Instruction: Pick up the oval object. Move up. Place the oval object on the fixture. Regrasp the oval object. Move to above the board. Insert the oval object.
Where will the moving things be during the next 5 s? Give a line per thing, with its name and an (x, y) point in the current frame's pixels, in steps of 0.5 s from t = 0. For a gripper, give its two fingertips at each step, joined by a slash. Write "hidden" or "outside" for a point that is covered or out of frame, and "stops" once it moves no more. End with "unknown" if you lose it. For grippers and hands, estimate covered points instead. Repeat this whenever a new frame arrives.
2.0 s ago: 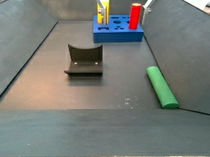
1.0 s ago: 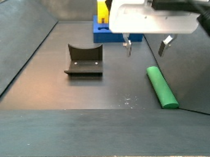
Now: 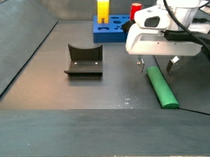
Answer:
green oval peg: (162, 87) (160, 87) (157, 88) (155, 88) (153, 88) (153, 86) (152, 84) (154, 75) (158, 64) (163, 54) (165, 37)
gripper: (142, 71)/(166, 72) (137, 74)/(161, 74) (127, 77)/(150, 77) (137, 79)/(146, 78) (136, 79)/(146, 77) (135, 79)/(145, 77) (136, 74)/(146, 73) (137, 66)/(147, 64) (138, 56)/(149, 55) (141, 44)/(153, 44) (145, 29)/(157, 29)

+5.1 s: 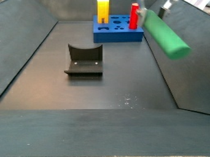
green oval peg: (165, 33) (145, 23) (129, 16) (117, 15) (105, 20) (96, 21) (90, 23) (89, 29) (87, 42) (87, 49) (87, 49)
gripper: (142, 26)/(156, 26) (131, 17)/(145, 17) (119, 11)/(133, 11) (108, 9)/(122, 9) (98, 11)/(110, 12) (89, 10)/(101, 11) (82, 9)/(94, 9) (81, 11)/(93, 10) (82, 29)/(92, 29) (77, 38)/(96, 38) (73, 26)/(97, 26)

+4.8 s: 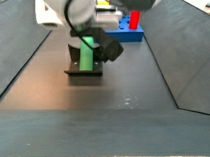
gripper: (74, 32)/(97, 33) (71, 14)/(97, 14) (79, 9)/(106, 8) (94, 9)/(120, 9) (106, 22)/(130, 24) (108, 32)/(128, 36) (109, 34)/(126, 38) (111, 36)/(123, 37) (113, 38)/(120, 33) (117, 40)/(118, 31) (118, 41)/(119, 31)

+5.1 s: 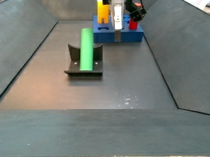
green oval peg: (87, 49) (87, 49) (87, 49) (87, 49) (87, 49) (78, 38) (64, 19) (51, 0) (75, 0) hidden hidden
gripper: (118, 41)/(119, 31) (116, 40)/(118, 30) (105, 40)/(106, 30) (96, 40)/(95, 30) (90, 40)/(87, 31) (82, 31)/(80, 26) (69, 9)/(65, 1) outside outside outside outside

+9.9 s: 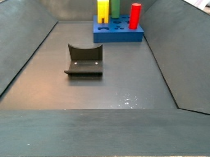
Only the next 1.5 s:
green oval peg: (116, 4) (114, 6) (113, 8) (113, 10)
gripper: outside outside outside/(112, 2) (112, 2)/(113, 4)

